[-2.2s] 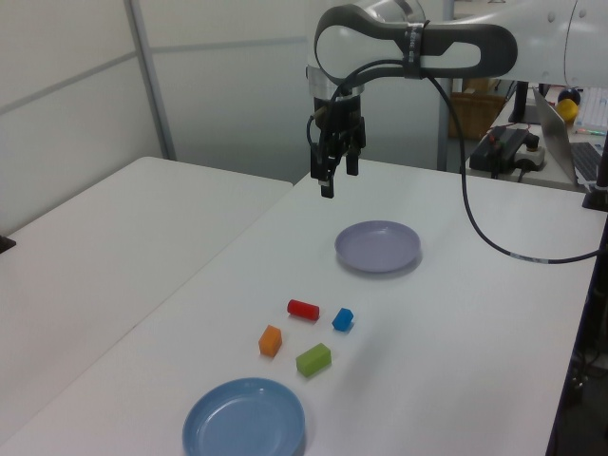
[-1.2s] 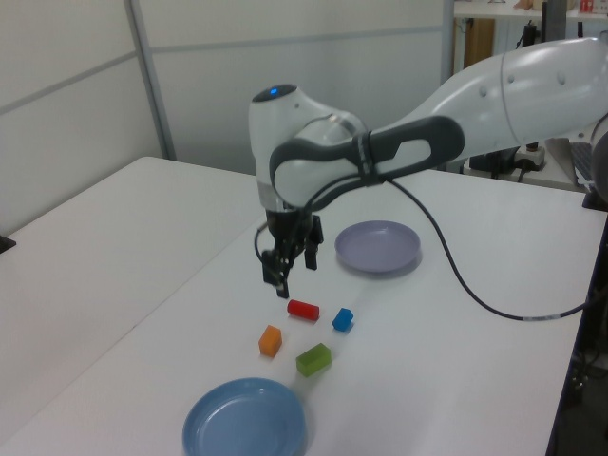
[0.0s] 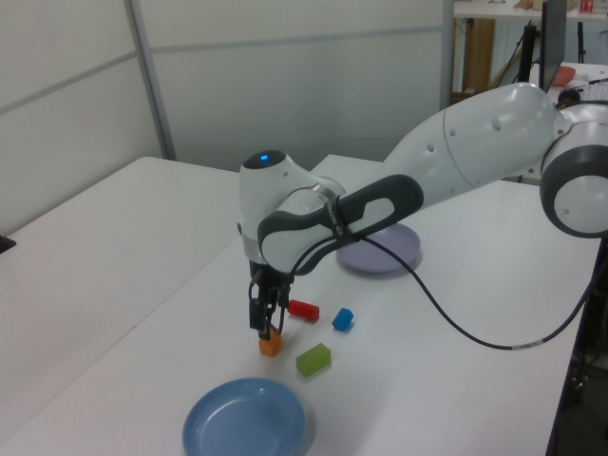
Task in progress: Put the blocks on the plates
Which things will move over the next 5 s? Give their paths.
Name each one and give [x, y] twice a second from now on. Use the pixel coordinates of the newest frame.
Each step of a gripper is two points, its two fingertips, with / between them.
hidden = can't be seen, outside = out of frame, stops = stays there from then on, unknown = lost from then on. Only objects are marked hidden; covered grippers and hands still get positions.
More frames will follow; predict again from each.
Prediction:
orange block: [271, 341] [271, 341] [268, 336] [264, 341] [253, 390] [236, 417] stops
gripper: [283, 308]/[266, 337] [279, 327]/[261, 357] [278, 336]/[263, 358] [275, 325]/[263, 341] [262, 383]/[253, 407] [238, 410]/[225, 438] [259, 352]/[228, 387] [299, 316]/[288, 350] [310, 301]/[317, 330] [311, 344]/[335, 371] [305, 352]/[322, 372]

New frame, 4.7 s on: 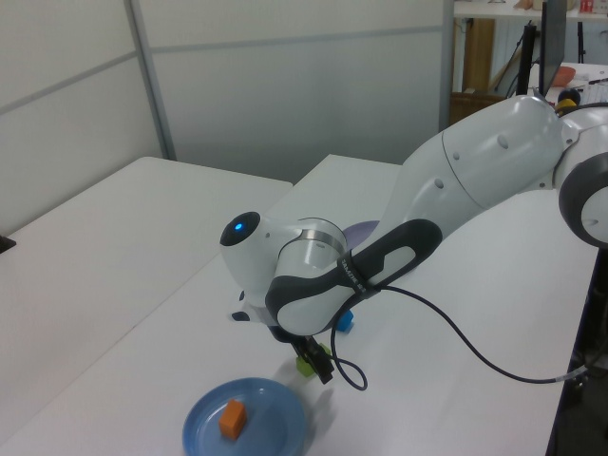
green block: [313, 360] [312, 356] [303, 356] [272, 380] [247, 451] stops
red cylinder block: hidden hidden [303, 310] [303, 310] hidden hidden hidden [303, 310] [303, 310] [312, 301] [340, 247]
gripper: [303, 353]/[327, 379] [308, 356]/[320, 370] [302, 344]/[308, 355] [279, 371]/[274, 384] [247, 446]/outside [251, 424]/[231, 454] [269, 316]/[237, 345] [314, 272]/[289, 296] [321, 298]/[300, 319] [320, 302]/[312, 311] [343, 241]/[336, 248]

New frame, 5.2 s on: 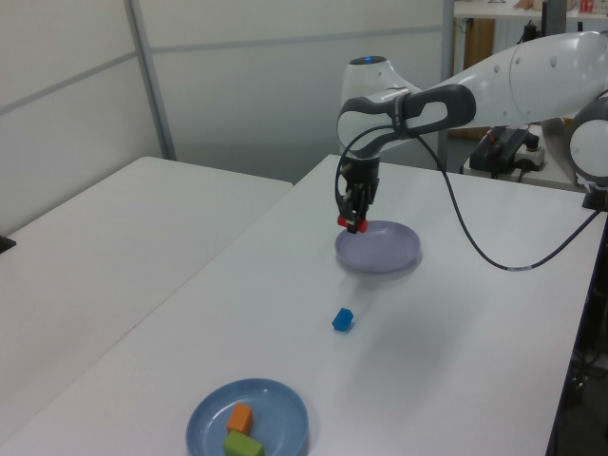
red cylinder block: [352, 223] [366, 237] [366, 247] [362, 257] stops
blue block: [343, 319] [343, 319] [343, 319] [343, 319] [343, 319] [343, 319] [343, 319] [344, 318] [349, 292] [378, 237] [368, 224]
gripper: [362, 225]/[355, 232] [374, 238]/[367, 244] [378, 232]/[367, 243] [380, 226]/[366, 243] [358, 257]/[355, 281] [345, 290]/[353, 319] [344, 302]/[332, 330] [350, 311]/[341, 329] [352, 292]/[345, 303] [385, 237]/[376, 245] [373, 224]/[363, 231]

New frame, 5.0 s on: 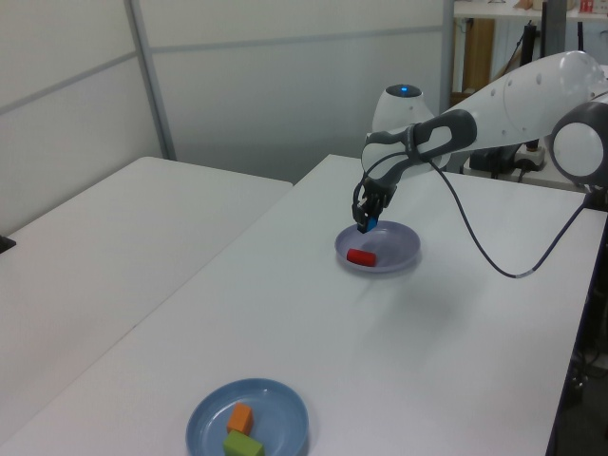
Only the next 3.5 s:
blue block: [369, 223] [366, 235] stops
gripper: [373, 223]/[363, 230] [375, 224]/[358, 237] [336, 235]/[307, 250] [354, 235]/[327, 265] [362, 188]/[332, 213] [365, 181]/[335, 205] [366, 180]/[336, 205] [370, 178]/[339, 200]

